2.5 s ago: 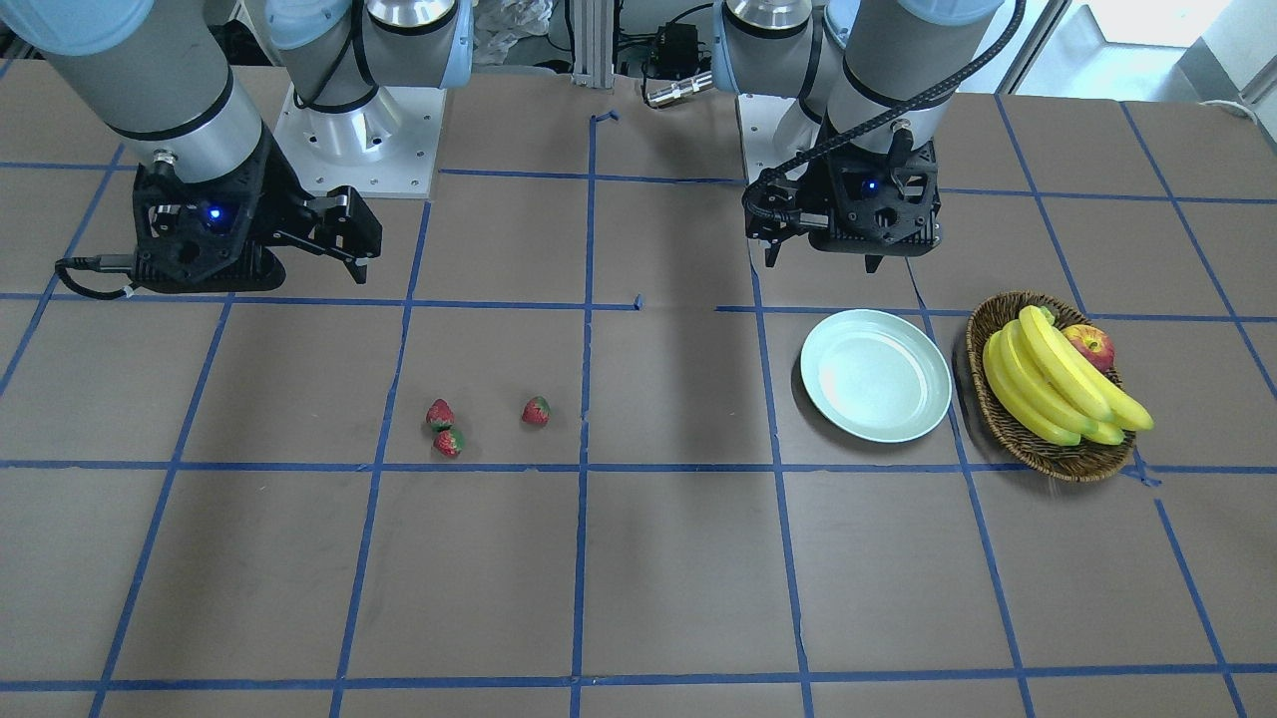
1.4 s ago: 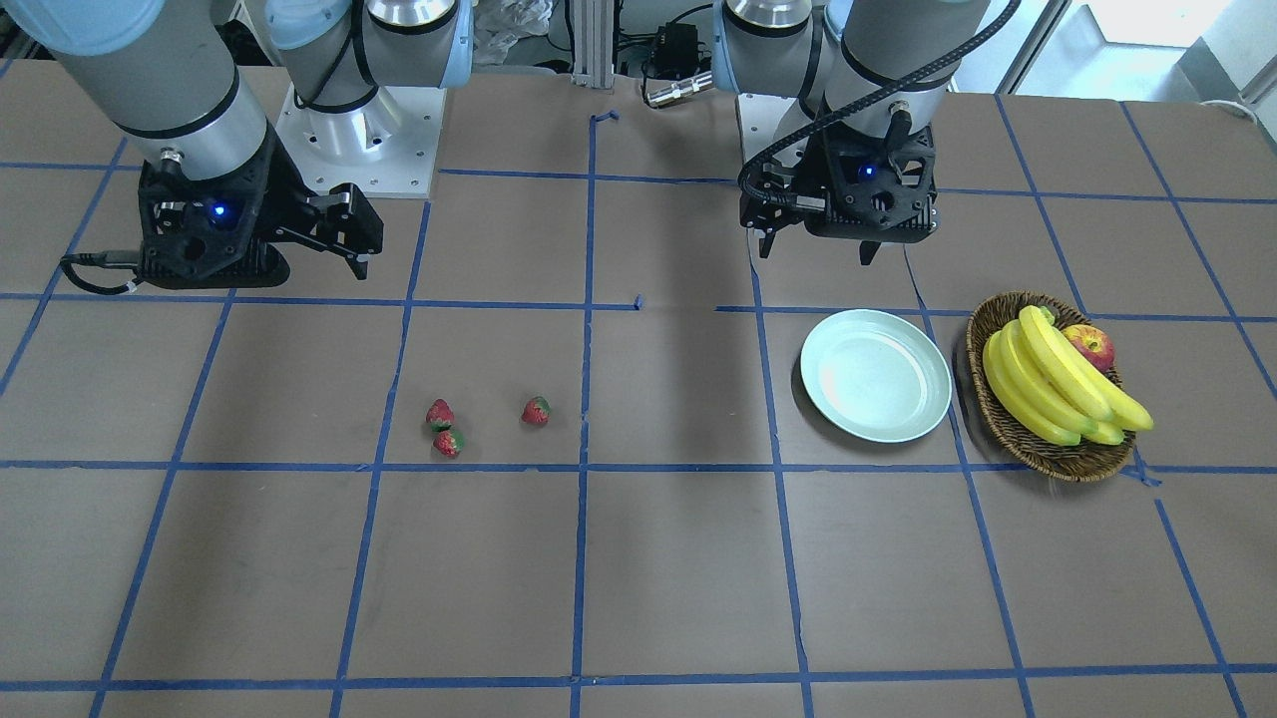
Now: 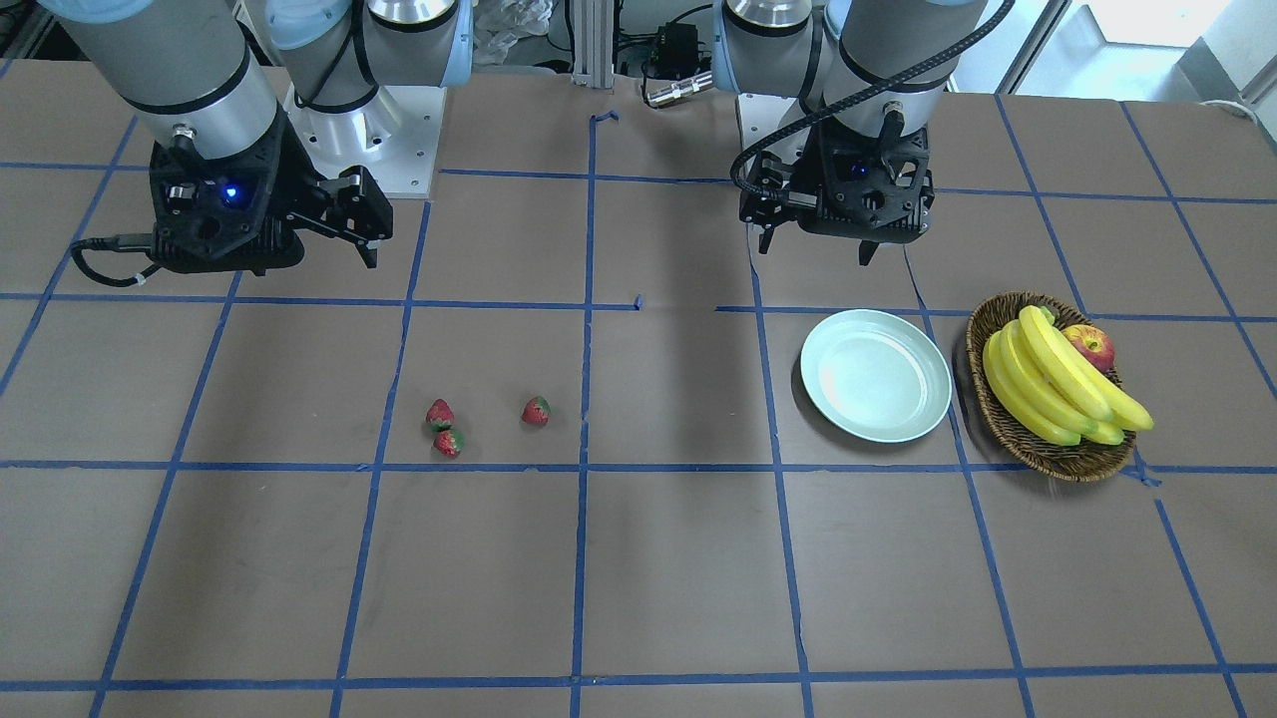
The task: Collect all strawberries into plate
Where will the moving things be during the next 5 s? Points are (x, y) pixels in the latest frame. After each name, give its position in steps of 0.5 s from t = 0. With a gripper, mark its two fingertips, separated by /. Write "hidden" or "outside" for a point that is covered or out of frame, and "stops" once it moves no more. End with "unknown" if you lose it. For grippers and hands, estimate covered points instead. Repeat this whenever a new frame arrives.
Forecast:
robot's right gripper: (369, 263)/(266, 271) (371, 284)/(268, 292) (380, 299)/(280, 307) (430, 341)/(341, 352) (458, 402)/(377, 415) (465, 411)/(390, 430) (470, 427)/(398, 447) (472, 436)/(405, 454) (473, 437)/(409, 455) (466, 442)/(424, 455) (458, 449)/(430, 457)

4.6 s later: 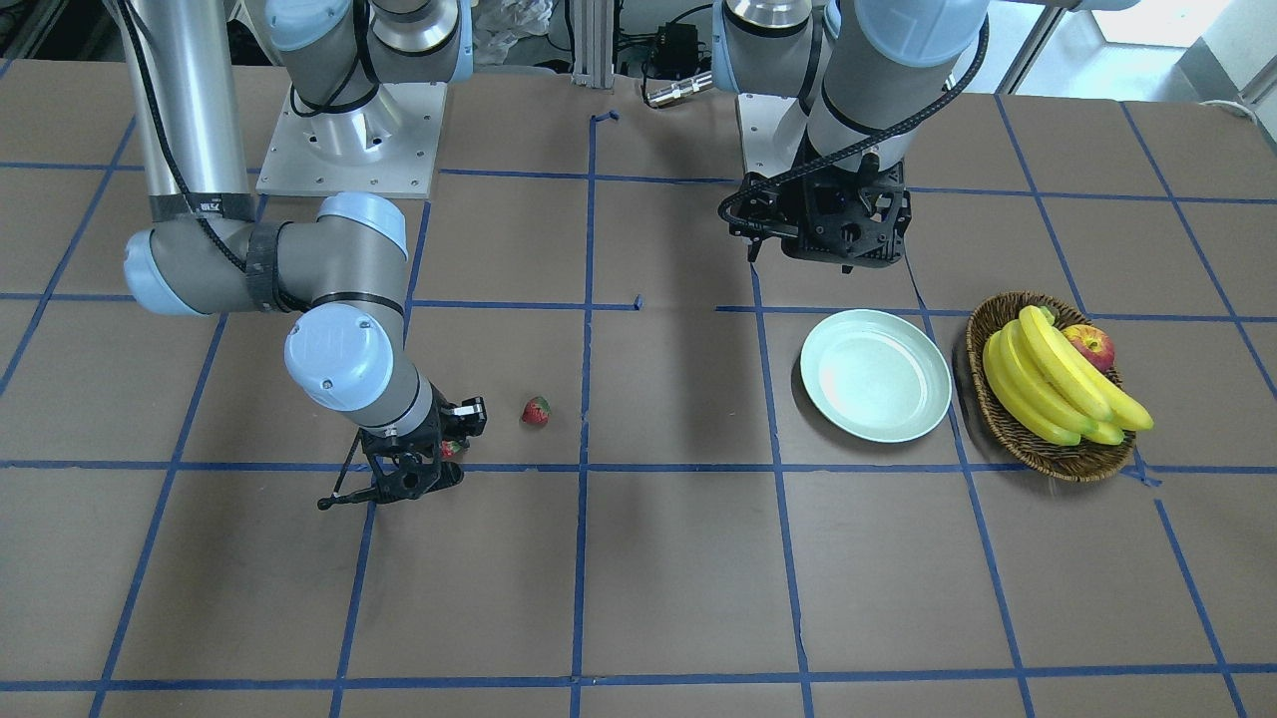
red strawberry: (449, 447) (442, 448) hidden hidden hidden hidden (636, 417) stops
robot's left gripper: (841, 265)/(755, 255) (842, 264)/(756, 254) (855, 261)/(766, 251) (887, 257)/(795, 250) (898, 255)/(805, 249) (898, 255)/(806, 249) (895, 256)/(804, 250) (898, 258)/(807, 253) (900, 259)/(809, 254) (892, 260)/(802, 254) (883, 261)/(794, 254)
robot's right gripper: (463, 444)/(427, 454) (458, 450)/(429, 458) (466, 442)/(434, 451) (546, 418)/(515, 428) (617, 408)/(590, 420) (650, 409)/(625, 422) (650, 409)/(624, 423) (663, 390)/(607, 420) (610, 394)/(543, 424) (545, 400)/(477, 424) (558, 403)/(487, 399)

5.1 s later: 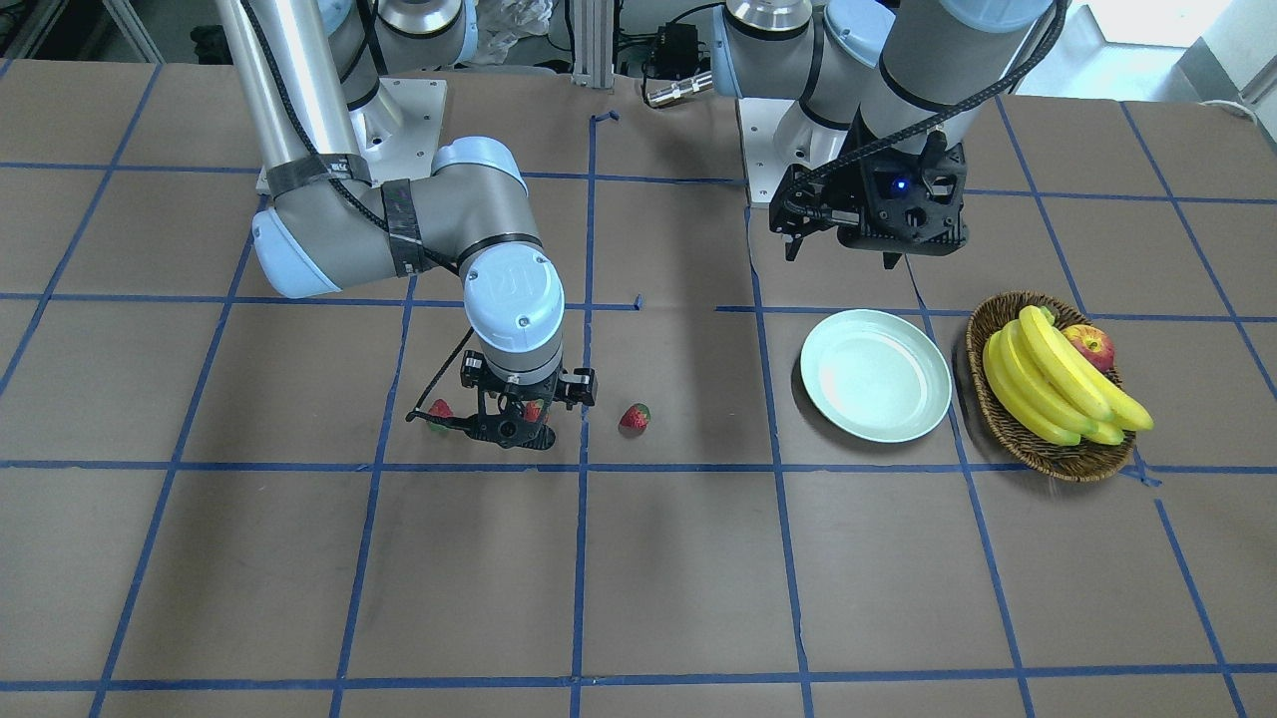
red strawberry: (535, 413) (535, 413) (535, 413) (535, 413) (535, 413) (538, 414) (541, 415) hidden hidden (678, 413) (677, 416)
robot's left gripper: (882, 261)/(793, 254) (880, 261)/(791, 254) (867, 261)/(779, 253) (865, 261)/(777, 253) (865, 262)/(777, 253) (866, 261)/(778, 253) (883, 259)/(793, 252) (945, 258)/(853, 253) (962, 255)/(869, 251) stops
robot's right gripper: (564, 404)/(494, 395) (568, 405)/(502, 387) (565, 402)/(501, 385) (556, 414)/(506, 401) (541, 415)/(516, 408) (540, 425)/(516, 419) (570, 417)/(543, 412) (644, 389)/(617, 389) (690, 378)/(665, 381) (698, 378)/(664, 383) (701, 369)/(654, 376)

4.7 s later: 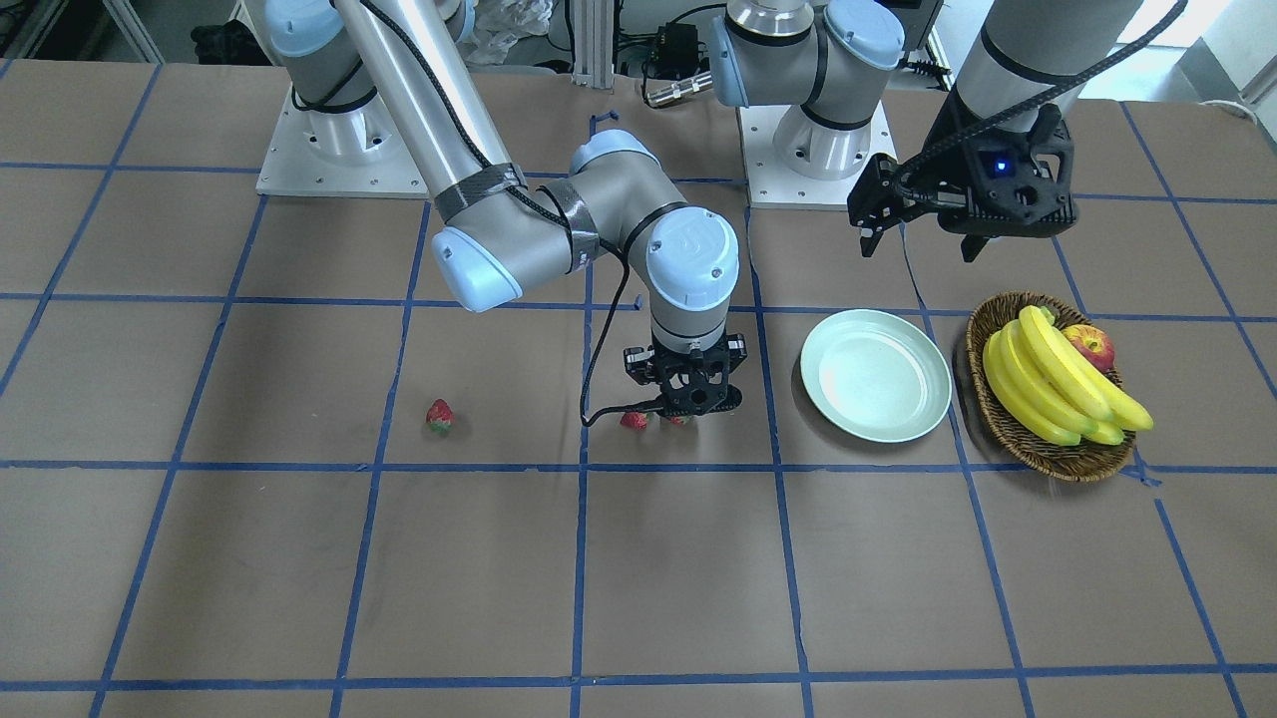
robot's right gripper: (698, 379)/(661, 384) (698, 346)/(630, 356) (580, 358)/(501, 371) (469, 385)/(388, 398) (461, 402)/(386, 409) (470, 402)/(399, 409) (470, 404)/(400, 410) (462, 407)/(410, 412) (441, 415)/(421, 418) (425, 420)/(403, 423) (523, 398)/(502, 401)

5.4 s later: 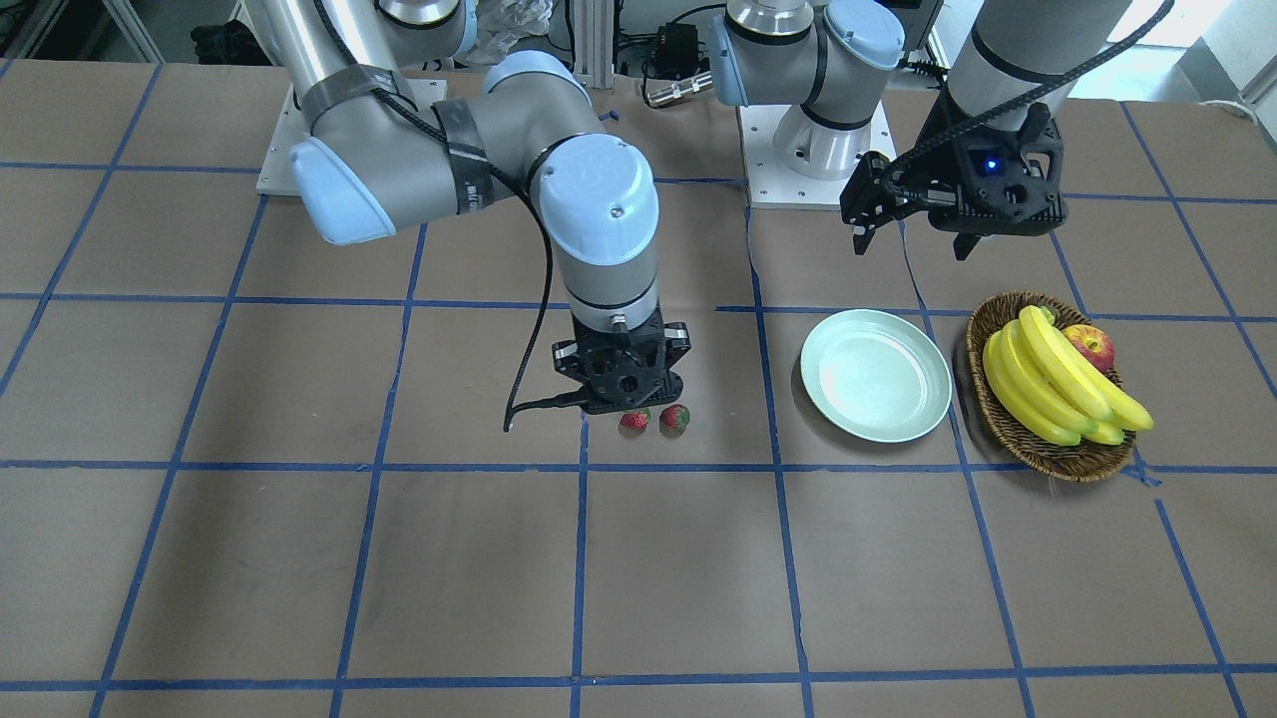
robot's left gripper: (951, 253)/(860, 249) (954, 252)/(862, 248) (957, 252)/(865, 248) (957, 253)/(865, 249) (955, 253)/(864, 249) (954, 254)/(863, 250) (942, 257)/(852, 254) (923, 274)/(838, 271) (917, 303)/(833, 304) (882, 331)/(801, 336) (844, 362)/(765, 369)
robot's right gripper: (629, 384)/(608, 388) (708, 386)/(689, 390) (723, 389)/(705, 394) (720, 388)/(701, 393) (724, 384)/(695, 393) (718, 336)/(649, 355) (622, 345)/(541, 359) (492, 368)/(397, 371) (382, 344)/(278, 344) (360, 328)/(256, 323) (403, 306)/(300, 304)

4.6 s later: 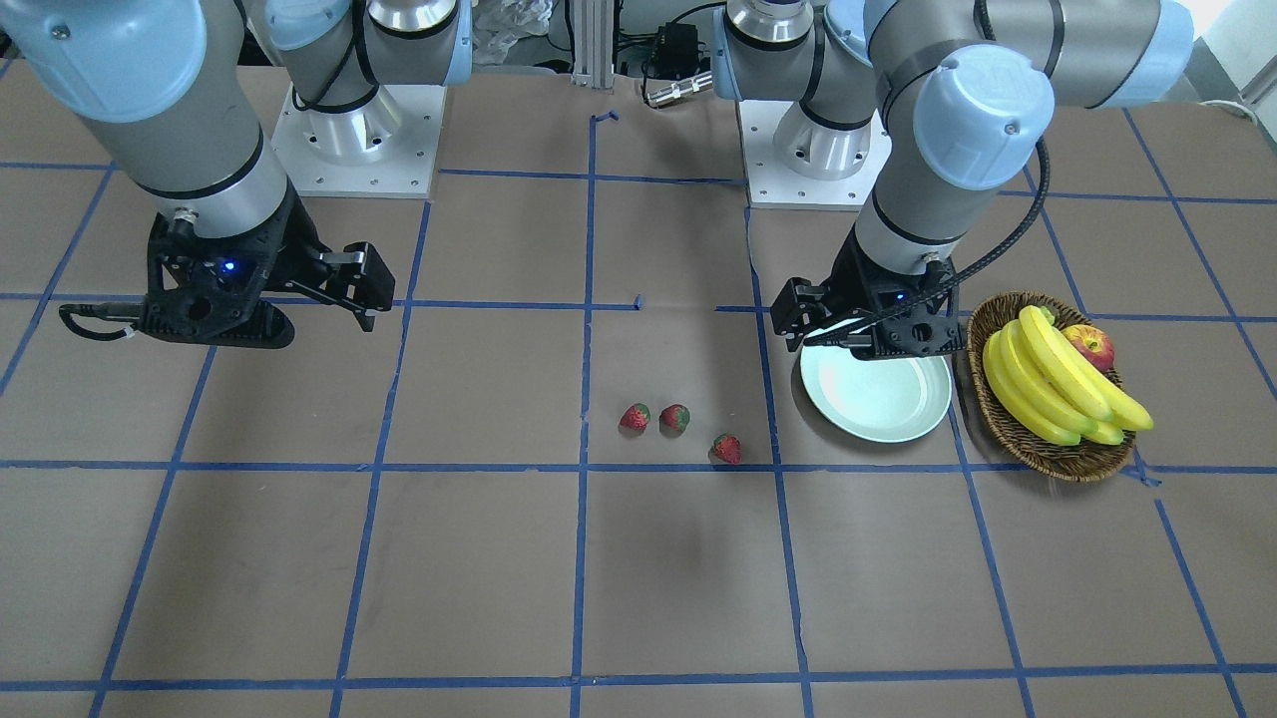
robot's left gripper: (876, 336)/(795, 342) (841, 365)/(762, 373) (814, 419)/(740, 428) (791, 458)/(722, 469) (770, 461)/(703, 474) (762, 460)/(696, 473) (758, 456)/(693, 469) (752, 448)/(694, 459) (747, 448)/(710, 455) (745, 444)/(721, 448) (828, 419)/(802, 420)
robot's right gripper: (365, 326)/(261, 321) (409, 304)/(306, 302) (430, 298)/(330, 298) (437, 298)/(339, 299) (450, 297)/(353, 299) stops

